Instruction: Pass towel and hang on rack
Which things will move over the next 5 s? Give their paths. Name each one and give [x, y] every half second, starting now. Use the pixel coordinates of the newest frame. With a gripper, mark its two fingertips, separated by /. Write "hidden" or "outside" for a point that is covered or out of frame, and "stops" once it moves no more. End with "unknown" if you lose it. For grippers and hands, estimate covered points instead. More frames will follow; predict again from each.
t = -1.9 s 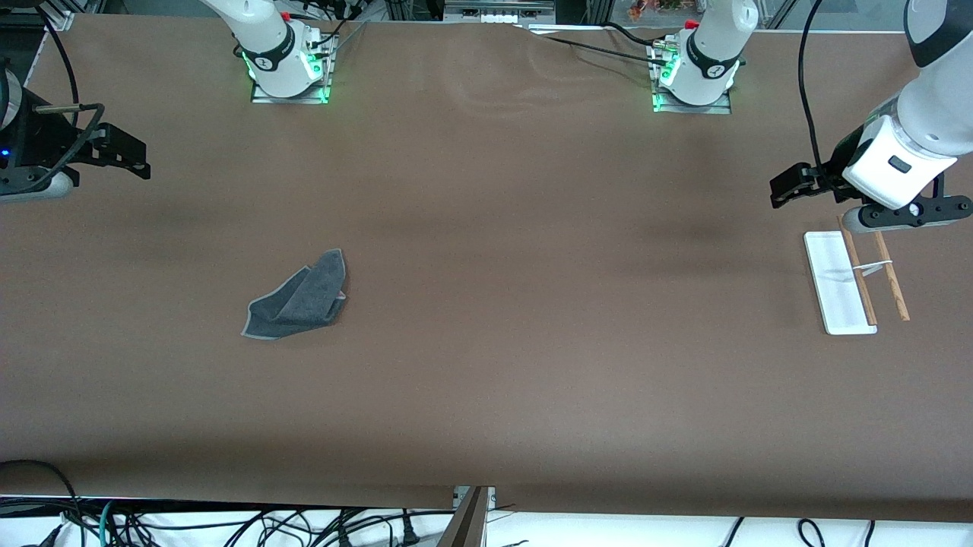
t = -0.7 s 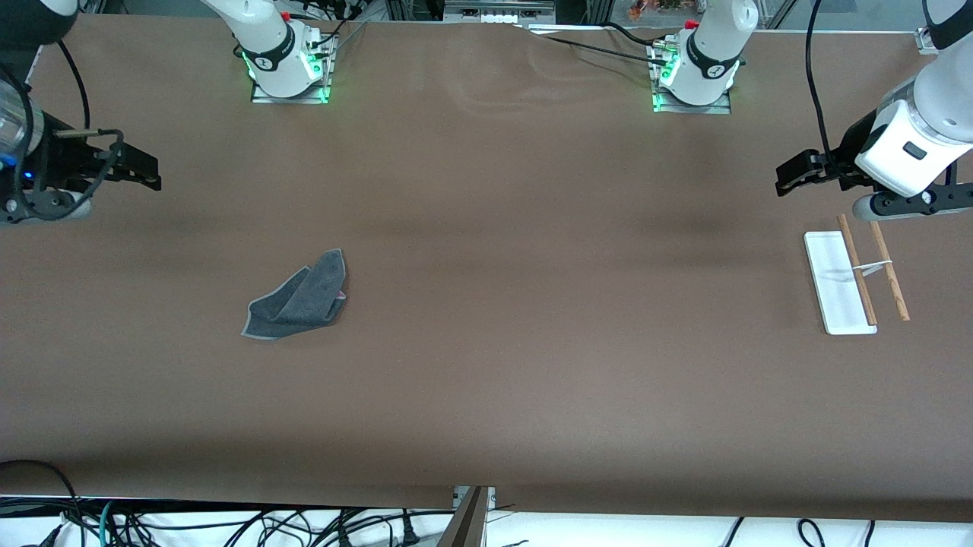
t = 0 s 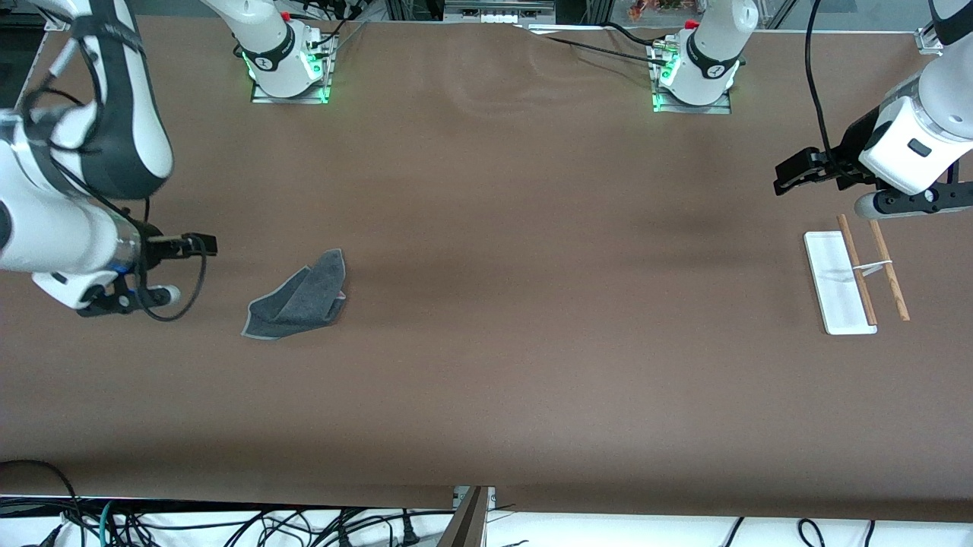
grey towel with pink underside: [301, 301] [301, 301] [301, 301] [301, 301] [302, 301] [311, 299] [319, 298] [352, 311] [425, 299] [474, 267] [510, 247]
robot's left gripper: [777, 188]/[834, 183] [778, 189]/[834, 182] [777, 188]/[834, 182] [772, 188]/[828, 180] [772, 199]/[826, 190] [768, 204]/[821, 194] [765, 203]/[818, 195] [765, 202]/[820, 194] [773, 200]/[828, 194] stops
robot's right gripper: [159, 259]/[210, 252] [192, 311]/[236, 299] [210, 337]/[251, 321] [221, 342]/[261, 326] [234, 339]/[257, 330] [251, 334]/[252, 333] [272, 325]/[273, 324] [337, 309]/[338, 308] [427, 272]/[428, 271] [478, 239]/[479, 238] [522, 213]/[523, 212]

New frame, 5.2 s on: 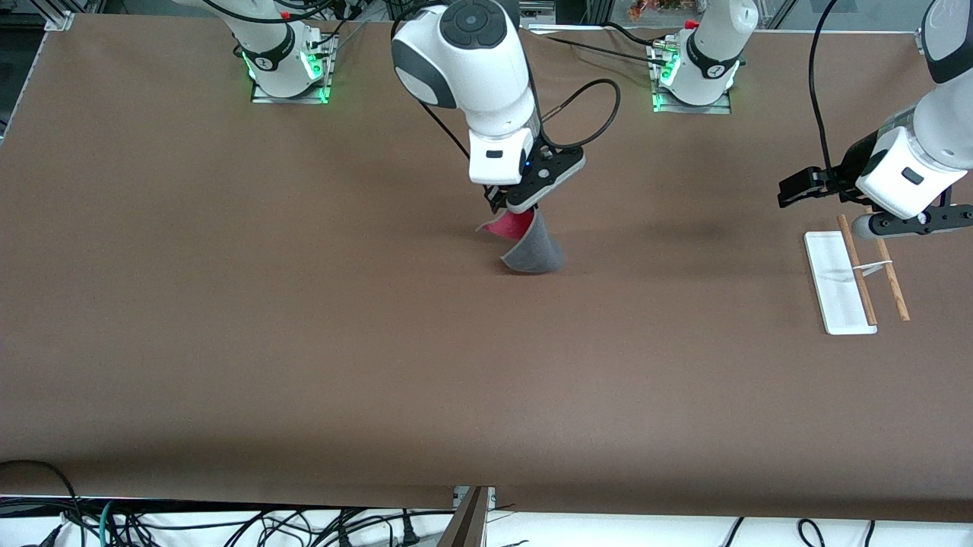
grey towel with pink underside: [525, 243] [528, 234] [526, 235] [526, 223] [525, 223] [527, 217] [529, 209] [531, 200] stops
robot's left gripper: [781, 200]/[836, 195] [789, 201]/[844, 196] [807, 202]/[861, 197] [825, 207]/[877, 203] [768, 239]/[809, 237] [695, 276]/[717, 265] [663, 285]/[683, 277] [632, 267]/[660, 287] [619, 238]/[637, 278] [582, 226]/[590, 269] [571, 221]/[575, 263]
robot's right gripper: [529, 210]/[530, 209] [539, 201]/[540, 201] [542, 199]/[543, 199] [540, 189]/[541, 188] [539, 189]/[540, 188] [538, 190]/[539, 189] [544, 180]/[545, 180] [550, 156]/[550, 156] stops

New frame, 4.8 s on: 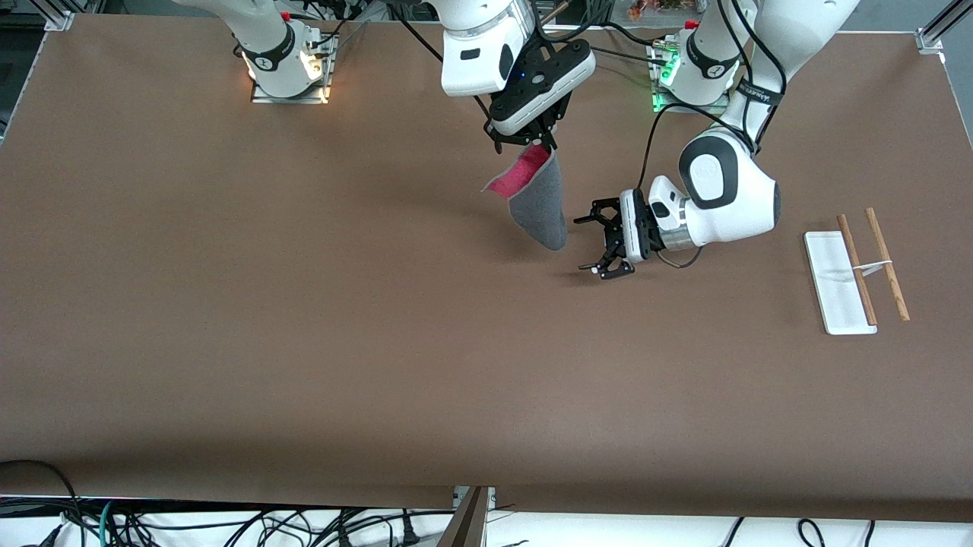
grey towel with pink underside: [532, 195] [532, 195] [531, 193] [534, 194] [541, 203] [566, 247] [605, 253] [694, 241] [783, 229] [828, 246] [857, 258]
robot's left gripper: [575, 224]/[580, 266] [559, 210]/[561, 252] [547, 207]/[546, 236] [547, 221]/[547, 222] [552, 224]/[552, 225] [558, 224]/[558, 226] [620, 229]/[620, 230] [713, 214]/[713, 215] [797, 207]/[797, 208] [849, 227]/[849, 228] [880, 233]/[881, 234]
robot's right gripper: [548, 151]/[549, 150] [547, 151]/[548, 150] [546, 151]/[547, 150] [547, 151]/[548, 150] [547, 151]/[549, 149] [525, 166]/[560, 136] [455, 206]/[509, 172] [332, 255]/[393, 235] [198, 272]/[265, 268] [54, 211]/[119, 222] [49, 183]/[114, 192]

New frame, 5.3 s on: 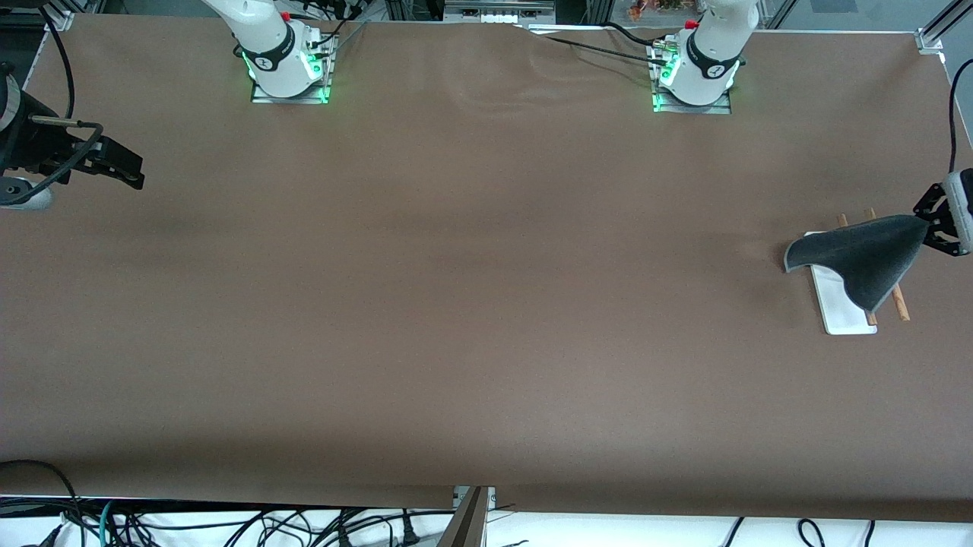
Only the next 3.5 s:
robot's left gripper: [897, 232]/[897, 234] [912, 233]/[913, 234] [923, 237]/[923, 239] [926, 233]/[934, 264] [960, 251]/outside [954, 229]/outside [885, 182]/[936, 214] [814, 172]/[871, 180]

